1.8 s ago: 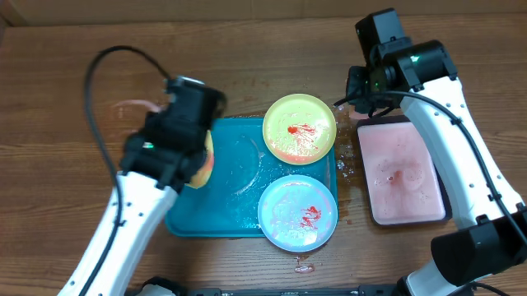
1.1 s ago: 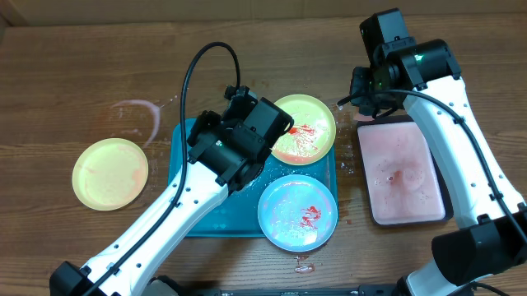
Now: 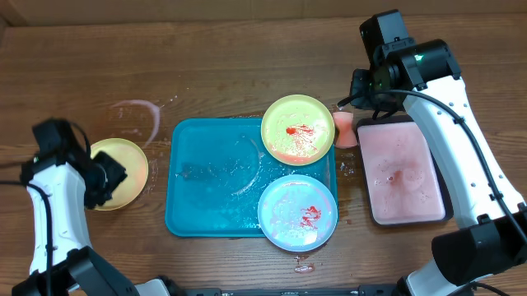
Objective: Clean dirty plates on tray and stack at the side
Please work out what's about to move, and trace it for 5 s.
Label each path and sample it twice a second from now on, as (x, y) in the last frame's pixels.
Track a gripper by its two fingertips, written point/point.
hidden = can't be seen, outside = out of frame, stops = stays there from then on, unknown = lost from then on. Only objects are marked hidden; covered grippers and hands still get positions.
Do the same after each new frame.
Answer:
clean yellow plate: (110, 173) (110, 173) (110, 173) (125, 160) (140, 147) (140, 147) (136, 141) (132, 137) stops
robot's left gripper: (113, 191)/(123, 180) (114, 208)/(125, 192) (119, 219)/(129, 200) (117, 194)/(118, 193) (127, 178)/(127, 178) (126, 178)/(127, 178) (124, 176)/(124, 176) (110, 176)/(119, 151) (110, 157)/(127, 136) (132, 153)/(155, 134) (138, 152)/(162, 133)
robot's right gripper: (366, 99)/(371, 99) (361, 98)/(366, 99) (360, 107)/(366, 108) (359, 108)/(365, 109) (355, 109)/(361, 110) (355, 109)/(361, 110) (355, 110)/(361, 111) (355, 110)/(361, 111) (357, 106)/(368, 108) (349, 117)/(358, 119) (355, 116)/(365, 118)

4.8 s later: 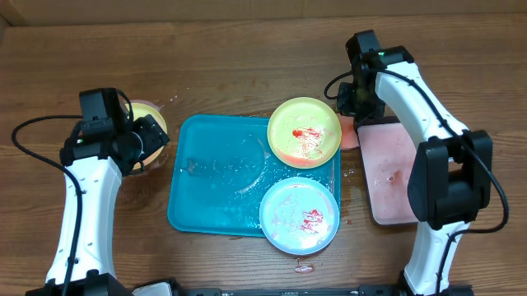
red-stained yellow plate: (304, 132) (304, 132) (304, 132) (304, 132) (304, 132) (304, 132) (300, 130) (290, 126) stops
robot's left gripper: (138, 152)/(162, 133) (138, 152)/(163, 133) (138, 150)/(162, 132) (138, 148)/(162, 131) (170, 149)/(171, 149) (192, 152)/(192, 152) (183, 152)/(183, 152) (173, 157)/(173, 157) stops
robot's right gripper: (348, 113)/(358, 115) (361, 118)/(371, 121) (359, 120)/(367, 123) (366, 109)/(376, 111) (370, 100)/(380, 102) (370, 102)/(380, 105) (369, 103)/(381, 105) (367, 101)/(383, 104) (354, 97)/(369, 100) (338, 121)/(352, 122) (339, 120)/(354, 120)

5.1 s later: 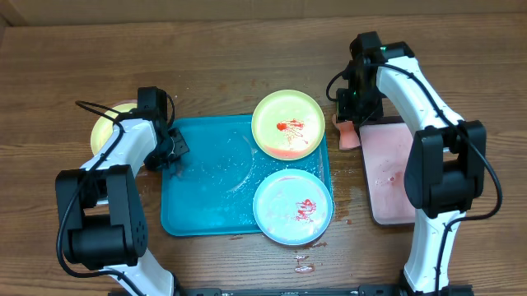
pink sponge: (347, 131) (347, 131) (348, 131) (341, 135) (344, 123) (375, 125) (390, 126) (390, 125) (389, 124) stops
robot's left gripper: (172, 160)/(172, 159) (172, 160)/(172, 160) (172, 160)/(172, 160) (171, 161)/(173, 160) (171, 164)/(184, 157) (181, 160)/(195, 152) (216, 153)/(242, 146) (236, 127)/(255, 120) (255, 136)/(268, 131) (252, 135)/(271, 128) (245, 125)/(264, 119)
robot's right gripper: (339, 122)/(354, 123) (339, 126)/(354, 126) (347, 127)/(347, 127) (341, 131)/(341, 131) (341, 112)/(341, 112) (379, 117)/(380, 117) (392, 117)/(392, 117) (392, 115)/(392, 115) stops

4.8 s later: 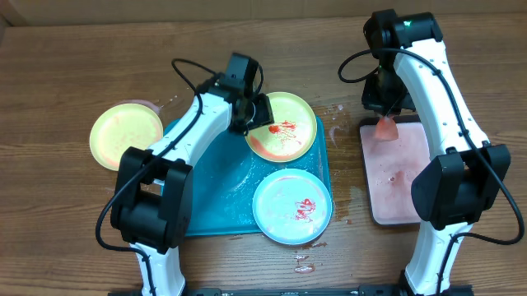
red-stained yellow plate: (281, 127) (281, 127) (281, 127) (281, 127) (281, 127) (278, 136) (276, 146) (267, 147) stops
red-stained light blue plate: (292, 206) (292, 206) (292, 206) (292, 206) (292, 206) (292, 212) (292, 218) stops
pink sponge: (385, 124) (385, 124) (385, 124) (384, 125) (384, 126) (381, 125) (379, 124) (356, 120) (306, 122) (268, 136) (263, 154)
robot's left gripper: (253, 123)/(271, 117) (234, 129)/(255, 124) (237, 125)/(270, 122) (240, 138)/(264, 135) (241, 138)/(266, 134) (252, 137)/(252, 137) (238, 151)/(239, 151) (231, 151)/(231, 151) stops
robot's right gripper: (388, 115)/(388, 115) (387, 115)/(388, 115) (387, 115)/(388, 115) (386, 115)/(386, 115) (386, 116)/(386, 116) (387, 117)/(387, 117) (380, 115)/(380, 115) (354, 109)/(354, 109) (301, 106)/(301, 106) (262, 131)/(262, 131) (259, 154)/(259, 154)

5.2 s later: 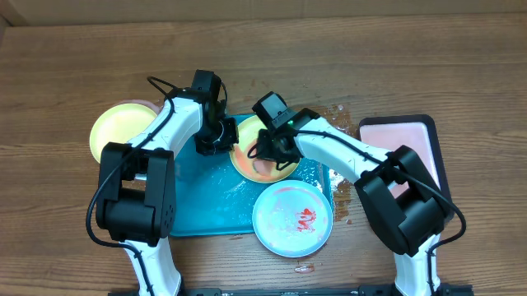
pink sponge: (264, 157) (287, 143) (262, 146) (271, 131) (287, 143) (276, 158) (261, 164) (280, 155) (298, 147) (288, 150) (277, 153)
robot's right gripper: (274, 154)/(274, 154) (288, 136)/(288, 136) (252, 156)/(253, 156) (278, 127)/(278, 127) (298, 143)/(298, 143) (280, 157)/(280, 157) (256, 155)/(256, 155) (286, 144)/(286, 144) (304, 142)/(304, 142) (292, 127)/(293, 127) (263, 144)/(263, 144)

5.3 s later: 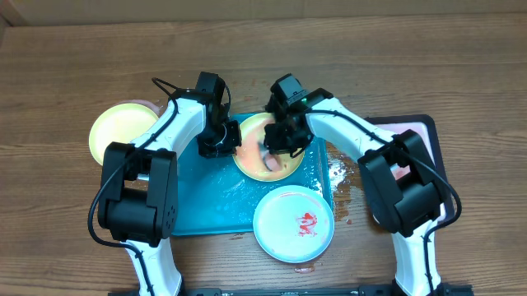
pink sponge: (271, 155) (264, 152) (257, 150) (250, 147) (259, 139) (277, 134) (282, 141) (284, 150) (300, 129) (340, 150) (380, 170)
robot's left gripper: (234, 153)/(234, 153) (234, 153)/(234, 153) (233, 153)/(234, 153) (233, 153)/(234, 153) (233, 154)/(233, 154) (233, 154)/(233, 154) (236, 153)/(236, 153) (234, 155)/(235, 155) (234, 155)/(234, 155) (230, 155)/(230, 155) (224, 146)/(224, 146)
robot's right gripper: (274, 150)/(274, 150) (294, 132)/(294, 132) (273, 121)/(273, 121) (254, 140)/(254, 140) (267, 133)/(267, 133) (283, 131)/(283, 131) (296, 140)/(296, 140) (290, 146)/(290, 146) (304, 116)/(305, 116) (373, 125)/(373, 125) (403, 165)/(403, 165)

